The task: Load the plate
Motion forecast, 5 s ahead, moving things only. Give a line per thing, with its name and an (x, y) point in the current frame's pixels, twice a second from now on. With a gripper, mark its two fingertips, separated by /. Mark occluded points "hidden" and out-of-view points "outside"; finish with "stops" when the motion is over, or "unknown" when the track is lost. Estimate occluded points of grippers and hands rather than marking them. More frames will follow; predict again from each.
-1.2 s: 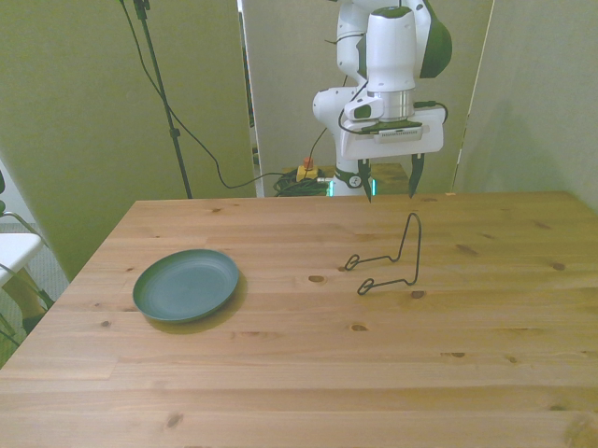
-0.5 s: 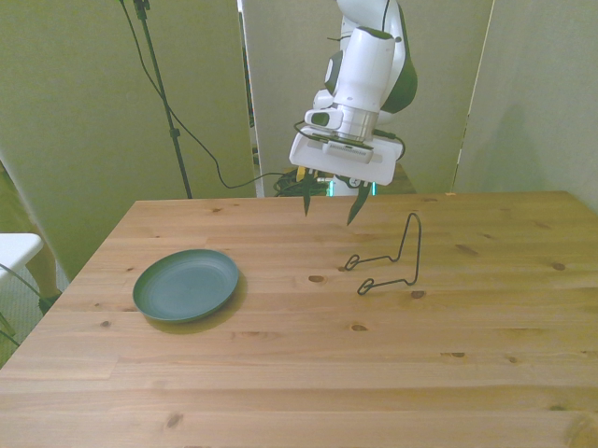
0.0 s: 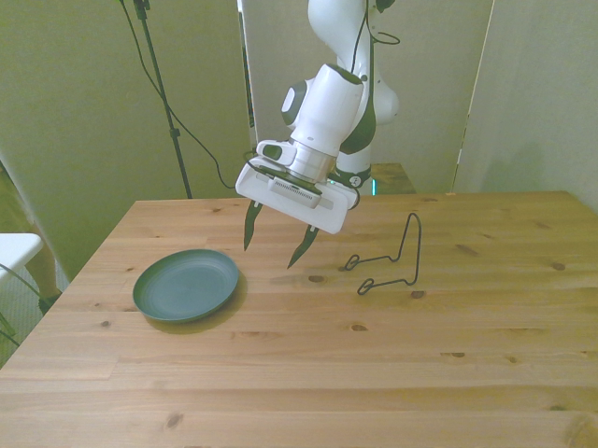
teal plate: (186, 286) (186, 286) (186, 286) (186, 286) (186, 286) (183, 284) (184, 277) (210, 244) (272, 202) (327, 193) (367, 196)
robot gripper: (245, 250)/(288, 268) (233, 258)/(274, 278) (221, 265)/(261, 289) (214, 267)/(252, 294) (214, 272)/(243, 292) (218, 279)/(232, 289) (225, 279)/(230, 283) (250, 241)/(255, 243) (312, 182)/(318, 182) (359, 161)/(365, 159) (390, 156)/(394, 152)

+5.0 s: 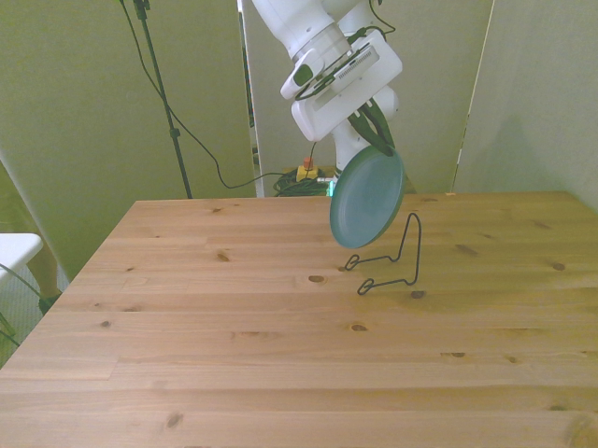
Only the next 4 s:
teal plate: (367, 196) (370, 207) (378, 214) (388, 219) (392, 222) (397, 226) (398, 232) (397, 236) (396, 238)
robot gripper: (390, 156)/(394, 152) (388, 163)/(392, 159) (394, 169)/(398, 166) (404, 174)/(407, 171) (408, 178)/(412, 174) (413, 182)/(416, 178) (414, 188)/(418, 184) (411, 194)/(417, 185) (406, 198)/(417, 181)

